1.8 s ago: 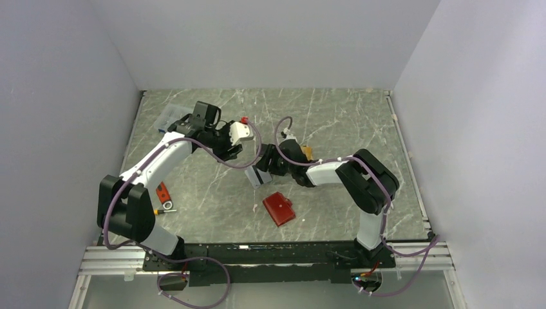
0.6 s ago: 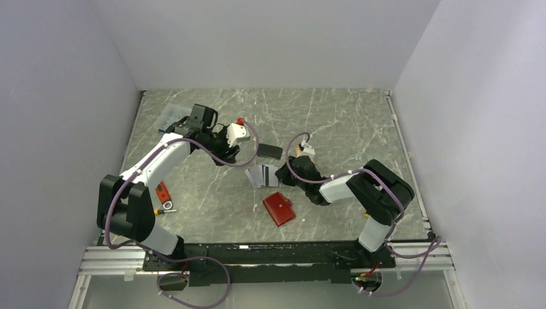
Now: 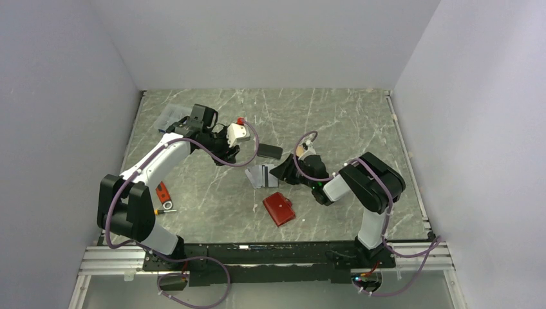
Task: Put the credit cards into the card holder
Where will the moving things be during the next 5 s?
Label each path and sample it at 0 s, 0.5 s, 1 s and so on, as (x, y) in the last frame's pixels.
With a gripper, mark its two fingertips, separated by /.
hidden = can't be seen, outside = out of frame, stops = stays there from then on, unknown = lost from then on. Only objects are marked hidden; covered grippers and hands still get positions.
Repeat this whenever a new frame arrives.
silver card with black stripe: (270, 176) (272, 177) (276, 182) (275, 180) (272, 167) (268, 154) (264, 143) (258, 138) (256, 138) stops
robot's left gripper: (233, 151)/(236, 162) (234, 152)/(237, 162) (235, 151)/(237, 161) (236, 151)/(239, 160) (240, 152)/(243, 162) (244, 146)/(246, 149) (248, 145)/(249, 145) stops
robot's right gripper: (270, 173)/(276, 175) (276, 176)/(278, 177) (280, 179)/(282, 180) (280, 178)/(281, 179) (274, 162)/(274, 162) (274, 146)/(274, 146) (269, 138)/(269, 138) (265, 134)/(265, 134) (266, 135)/(266, 135) (260, 135)/(260, 135) (256, 138)/(257, 139)

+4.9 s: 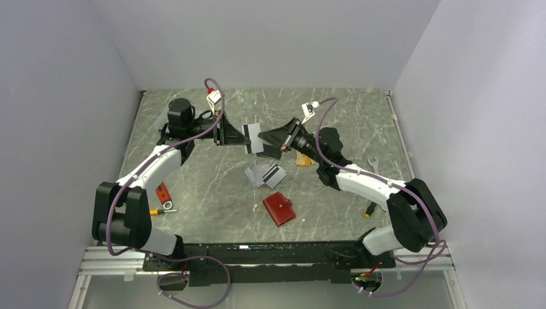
silver card with black stripe: (253, 138) (253, 140) (274, 141) (281, 189) (290, 194) (291, 195) (291, 197) (294, 198) (299, 201) (303, 202) (304, 202)
robot's left gripper: (250, 142)/(250, 142) (250, 143)/(250, 143) (254, 156)/(257, 159) (260, 187)/(262, 194) (266, 196)/(269, 201) (270, 199)/(273, 204) (268, 195)/(272, 202) (276, 197)/(278, 204) (278, 203)/(278, 204) (281, 204)/(281, 204) (274, 204)/(274, 204)
robot's right gripper: (258, 134)/(259, 135) (253, 141)/(253, 141) (274, 142)/(275, 142) (283, 188)/(283, 188) (291, 194)/(292, 194) (290, 194)/(290, 194) (290, 198)/(291, 198) (294, 196)/(294, 196) (303, 203)/(304, 203) stops

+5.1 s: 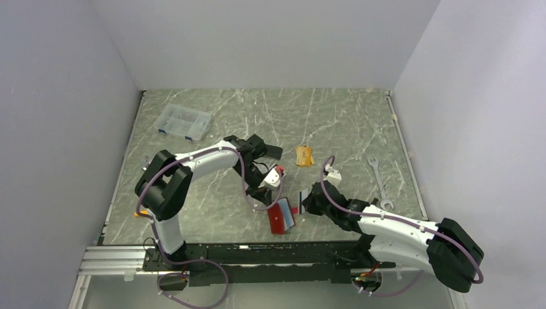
silver card with black stripe: (304, 202) (303, 200) (284, 198) (281, 207) (279, 218) (274, 214) (268, 214) (260, 207) (255, 205) (254, 206) (260, 212)
red card holder: (282, 216) (273, 218) (266, 217) (266, 214) (267, 211) (266, 211) (265, 214) (255, 212) (248, 210) (244, 208) (243, 207)
robot's left gripper: (270, 206)/(270, 206) (265, 205)/(265, 205) (262, 201)/(262, 201) (262, 201)/(262, 201) (270, 182)/(259, 201) (252, 170)/(256, 188) (246, 192)/(256, 201) (243, 192)/(251, 198) (239, 193)/(247, 201) (233, 194)/(239, 202) (229, 192)/(235, 198)
robot's right gripper: (304, 201)/(305, 201) (303, 200)/(303, 200) (285, 197)/(286, 197) (281, 206)/(281, 205) (276, 217)/(277, 217) (273, 214)/(273, 214) (266, 215)/(266, 214) (259, 209)/(259, 209) (252, 207)/(252, 207) (253, 207)/(253, 207) (259, 213)/(259, 213)

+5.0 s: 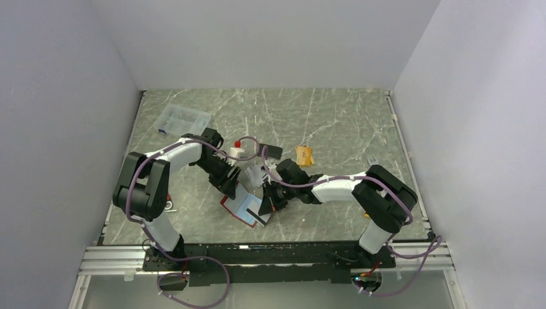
silver card with black stripe: (260, 213) (263, 213) (274, 215) (274, 217) (273, 214) (272, 211) (268, 208) (266, 207) (261, 204) (255, 201) (257, 202)
robot's left gripper: (229, 192)/(235, 198) (230, 195)/(235, 198) (238, 199)/(242, 200) (239, 199)/(243, 201) (239, 198)/(243, 201) (239, 198)/(243, 201) (238, 199)/(243, 201) (239, 198)/(244, 200) (240, 196)/(247, 199) (239, 193)/(243, 196) (234, 192)/(237, 194)
robot's right gripper: (259, 213)/(259, 213) (262, 215)/(262, 215) (273, 216)/(273, 216) (274, 217)/(274, 217) (273, 217)/(273, 217) (271, 211)/(272, 211) (269, 209)/(269, 209) (265, 207)/(265, 207) (260, 205)/(260, 205) (255, 203)/(255, 203) (255, 203)/(255, 203)

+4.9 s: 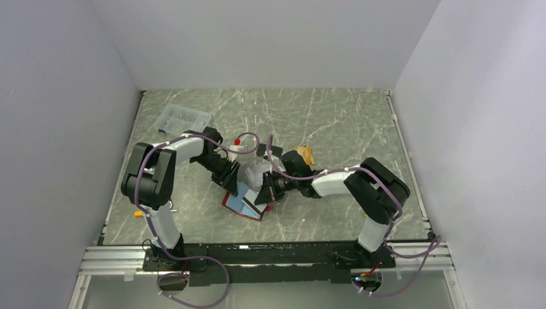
silver card with black stripe: (255, 202) (263, 201) (267, 196) (263, 198) (259, 196) (256, 193) (258, 193) (263, 195) (265, 195) (261, 189) (263, 207)
robot's left gripper: (234, 192)/(238, 195) (238, 199)/(241, 199) (244, 199)/(247, 200) (241, 198)/(243, 199) (242, 197)/(243, 197) (242, 199)/(243, 199) (241, 199)/(244, 199) (240, 197)/(240, 197) stops
robot's right gripper: (255, 203)/(255, 203) (261, 202)/(261, 202) (267, 198)/(267, 198) (262, 199)/(262, 199) (260, 192)/(260, 192) (256, 194)/(256, 194) (258, 198)/(258, 197) (261, 200)/(261, 200) (266, 193)/(267, 193) (261, 192)/(261, 192) (263, 209)/(263, 209)

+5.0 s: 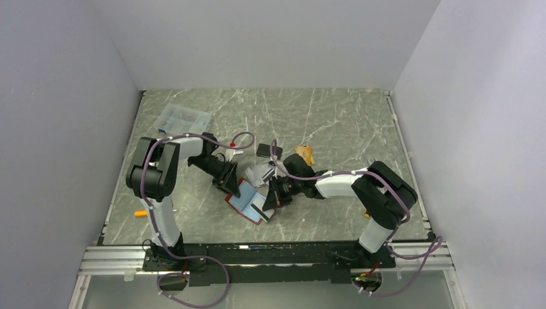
silver card with black stripe: (263, 208) (255, 201) (255, 202) (259, 204) (271, 187) (284, 159) (296, 132) (297, 121) (292, 118) (287, 120) (282, 125)
red card holder: (247, 201) (247, 203) (247, 203) (247, 202) (255, 184) (268, 158) (281, 131) (282, 125) (280, 126) (278, 124) (276, 122)
robot's left gripper: (237, 196)/(240, 196) (237, 197)/(245, 194) (237, 197)/(245, 194) (239, 197)/(240, 196) (253, 188)/(253, 188) (274, 149)/(274, 149) (273, 124)/(273, 124) (267, 128)/(267, 128) (267, 128)/(266, 128) (264, 126)/(264, 126) (262, 125)/(262, 125)
robot's right gripper: (263, 209)/(263, 209) (254, 203)/(255, 203) (254, 204)/(254, 204) (258, 205)/(258, 205) (274, 194)/(275, 194) (294, 165)/(294, 165) (298, 133)/(298, 133) (296, 120)/(296, 120) (289, 120)/(289, 120) (284, 123)/(284, 123) (280, 128)/(280, 128)

